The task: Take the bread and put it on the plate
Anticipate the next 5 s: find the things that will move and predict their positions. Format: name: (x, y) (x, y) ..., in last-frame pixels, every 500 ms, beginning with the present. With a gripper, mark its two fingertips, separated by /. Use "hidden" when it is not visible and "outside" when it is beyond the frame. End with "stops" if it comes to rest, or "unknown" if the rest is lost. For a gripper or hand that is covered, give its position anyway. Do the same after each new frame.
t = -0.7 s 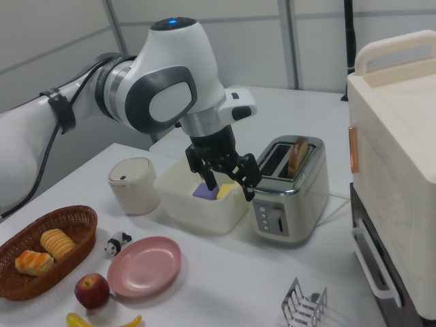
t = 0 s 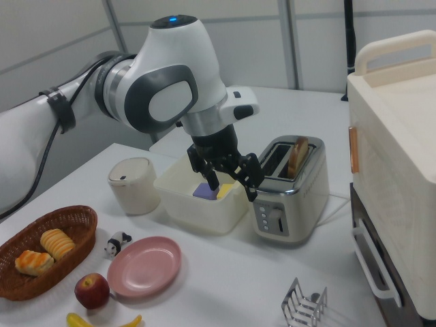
slice of toast bread: (297, 168) (297, 168) (297, 168) (297, 168) (297, 168) (297, 168) (296, 168) (296, 168) (294, 150) (291, 125) (288, 101)
gripper: (254, 198)/(218, 188) (256, 194)/(220, 185) (268, 176)/(235, 166) (293, 159)/(261, 147) (308, 151)/(277, 139) (306, 159)/(277, 147) (300, 162)/(283, 155) (294, 159)/(290, 158) (293, 157)/(291, 156) (295, 136)/(293, 135) (283, 92)/(281, 92)

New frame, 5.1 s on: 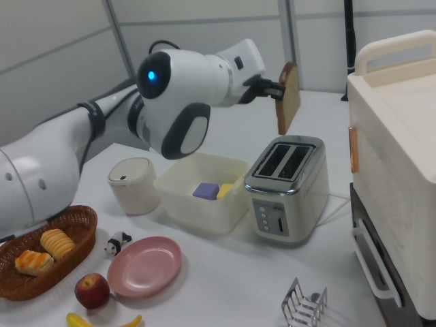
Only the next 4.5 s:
slice of toast bread: (288, 98) (238, 140) (188, 183) (154, 211) (133, 228) (133, 239) (135, 248) (140, 255) (145, 261) (149, 266)
gripper: (281, 89)/(279, 89) (244, 117)/(242, 116) (193, 168)/(191, 168) (158, 192)/(156, 191) (141, 208)/(138, 208) (129, 223)/(127, 223) (135, 228)/(125, 226) (171, 218)/(138, 210) (210, 206)/(174, 199) (228, 210)/(192, 202)

